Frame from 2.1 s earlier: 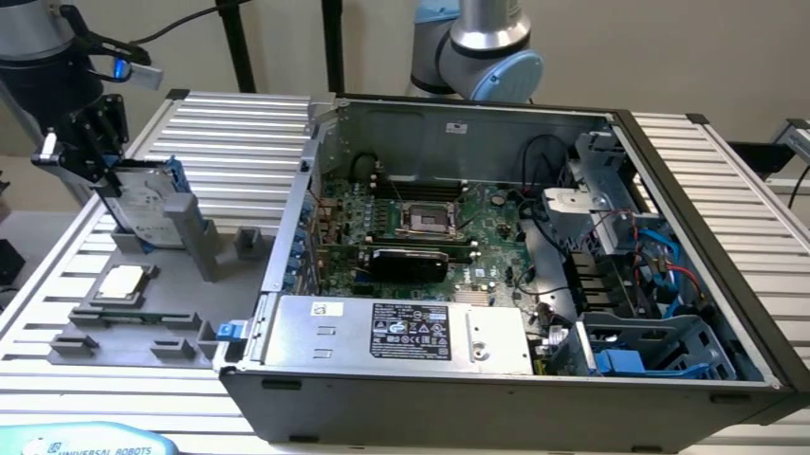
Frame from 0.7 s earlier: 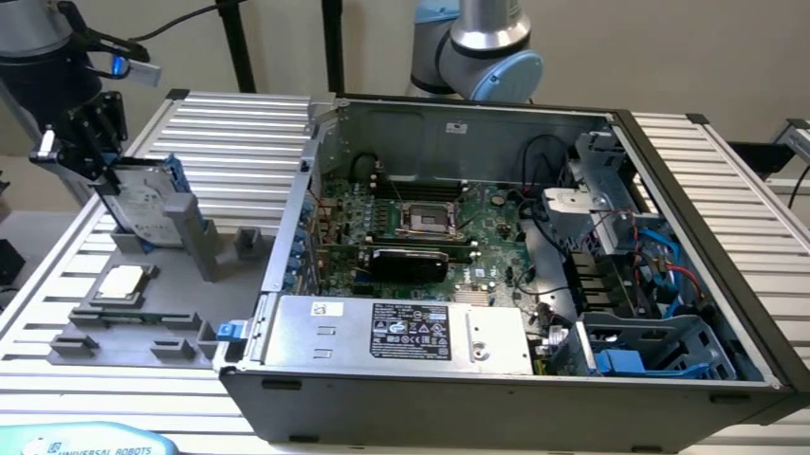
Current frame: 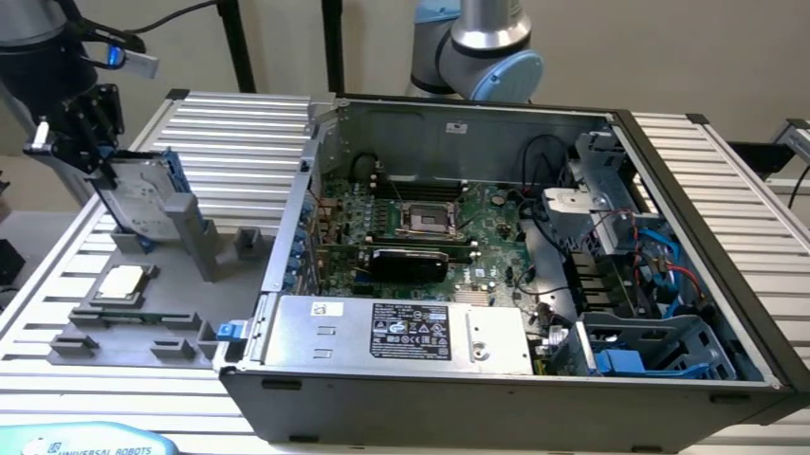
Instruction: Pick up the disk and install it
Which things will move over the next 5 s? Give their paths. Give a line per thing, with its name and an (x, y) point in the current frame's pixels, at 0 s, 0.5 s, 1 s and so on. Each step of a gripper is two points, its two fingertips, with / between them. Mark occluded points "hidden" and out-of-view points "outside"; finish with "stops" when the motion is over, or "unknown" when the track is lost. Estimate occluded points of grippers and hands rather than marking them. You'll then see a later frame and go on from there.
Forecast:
hard drive in blue caddy: (152, 201) (147, 192) (141, 181) (133, 164) (127, 148) (122, 132) (120, 118) (124, 106) (135, 97) (154, 89) (173, 80)
gripper: (120, 178)/(111, 190) (114, 168)/(105, 181) (106, 155)/(97, 167) (98, 140)/(87, 152) (89, 124)/(78, 136) (82, 108)/(71, 120) (78, 91)/(66, 103) (80, 78)/(68, 89) (94, 67)/(82, 78) (113, 58)/(102, 69) (133, 48)/(122, 59)

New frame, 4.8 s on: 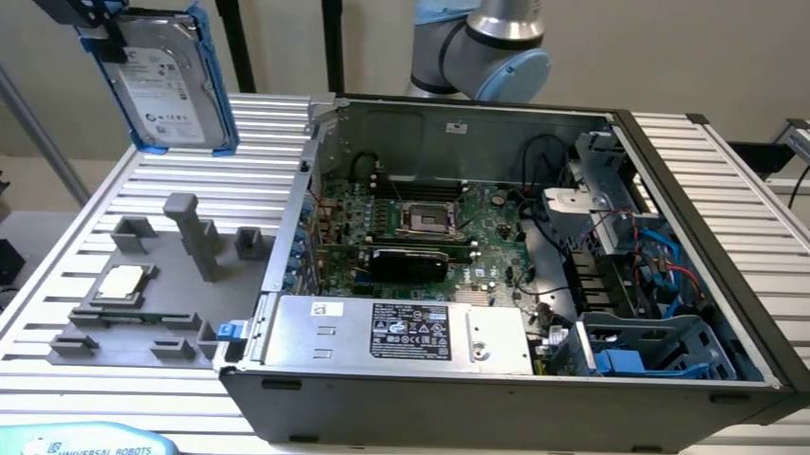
hard drive in blue caddy: (166, 83) (184, 75) (202, 66) (224, 62) (245, 58) (268, 57) (292, 60) (316, 64) (340, 68) (365, 73) (390, 78)
gripper: (125, 52)/(114, 64) (143, 41)/(133, 52) (162, 29)/(152, 40) (181, 20)/(172, 31) (202, 14)/(194, 26) (225, 14)/(218, 26) (249, 17)/(243, 29) (274, 20)/(268, 33) (299, 24)/(295, 38) (325, 29)/(321, 43) (351, 34)/(349, 48)

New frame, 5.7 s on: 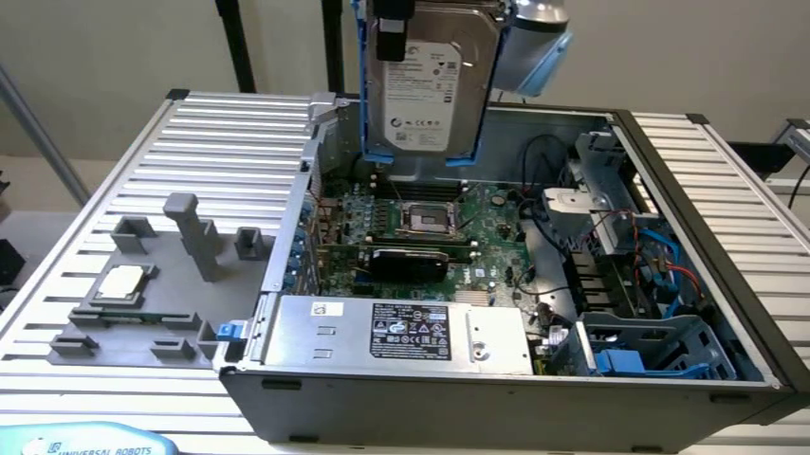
hard drive in blue caddy: (425, 86) (452, 92) (480, 100) (502, 106) (526, 113) (548, 122) (570, 132) (593, 144) (617, 156) (643, 170) (671, 187)
gripper: (388, 42)/(387, 57) (412, 48)/(413, 63) (436, 55)/(438, 70) (460, 62)/(463, 78) (484, 69)/(488, 87) (505, 78)/(510, 96) (526, 88)/(532, 108) (548, 99)/(556, 120) (572, 112)/(581, 134) (599, 126)/(611, 149) (631, 140)/(645, 165)

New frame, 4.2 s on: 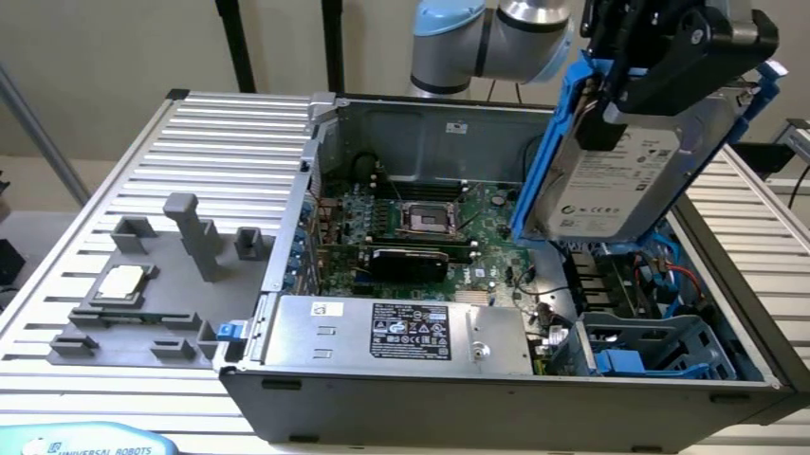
hard drive in blue caddy: (626, 161) (654, 177) (682, 193) (701, 205) (719, 217) (738, 228) (747, 237) (743, 241) (738, 245) (734, 249) (729, 254)
gripper: (582, 117)/(592, 140) (612, 131)/(624, 155) (645, 146)/(660, 171) (682, 160)/(700, 188) (722, 176)/(742, 204) (733, 181)/(754, 210) (733, 181)/(754, 210) (733, 181)/(754, 210) (730, 184)/(750, 214) (720, 194)/(740, 223) (712, 204)/(731, 232)

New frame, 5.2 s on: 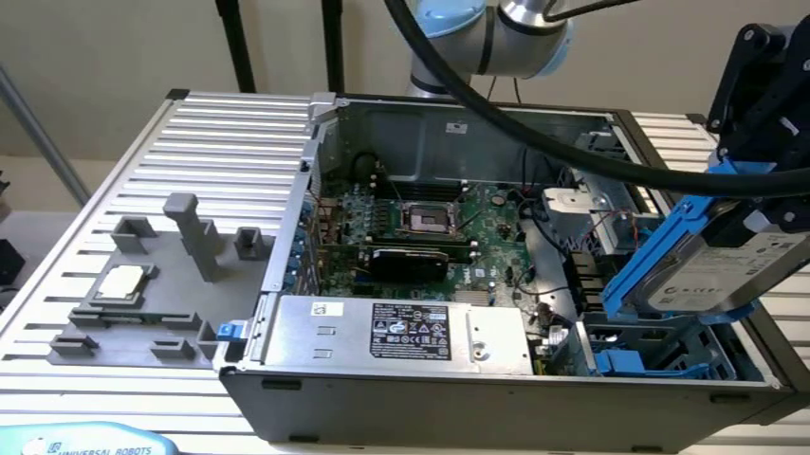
hard drive in blue caddy: (725, 257) (720, 265) (717, 269) (715, 272) (712, 278) (709, 282) (707, 285) (704, 287) (700, 289) (696, 291) (692, 292)
gripper: (709, 207)/(728, 236) (704, 217)/(722, 246) (700, 222)/(718, 250) (699, 225)/(716, 253) (696, 231)/(714, 260) (694, 237)/(712, 266) (693, 239)/(710, 267) (689, 241)/(706, 269) (685, 243)/(702, 271) (681, 245)/(697, 272) (677, 248)/(693, 275)

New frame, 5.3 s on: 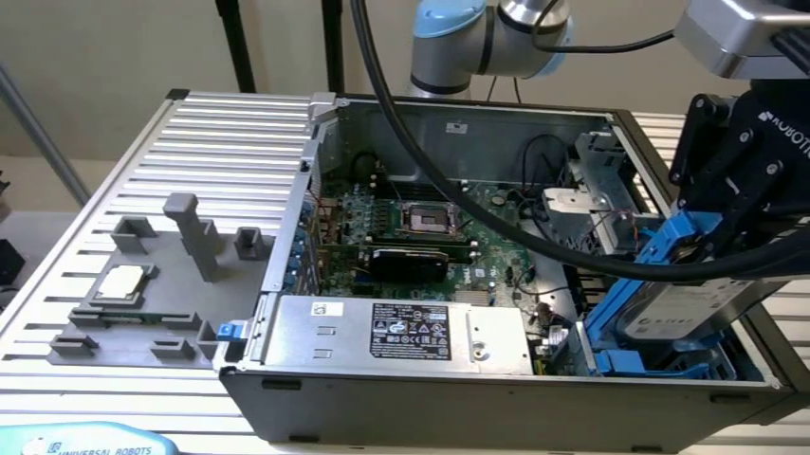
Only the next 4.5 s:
hard drive in blue caddy: (690, 293) (685, 297) (681, 301) (676, 305) (671, 310) (665, 316) (659, 321) (654, 326) (650, 329) (645, 332)
gripper: (674, 250)/(690, 277) (670, 254)/(685, 281) (666, 259)/(680, 285) (660, 264)/(674, 290) (654, 270)/(667, 297) (649, 276)/(662, 303) (643, 282)/(656, 308) (638, 288)/(651, 314) (634, 294)/(646, 320) (630, 298)/(642, 323)

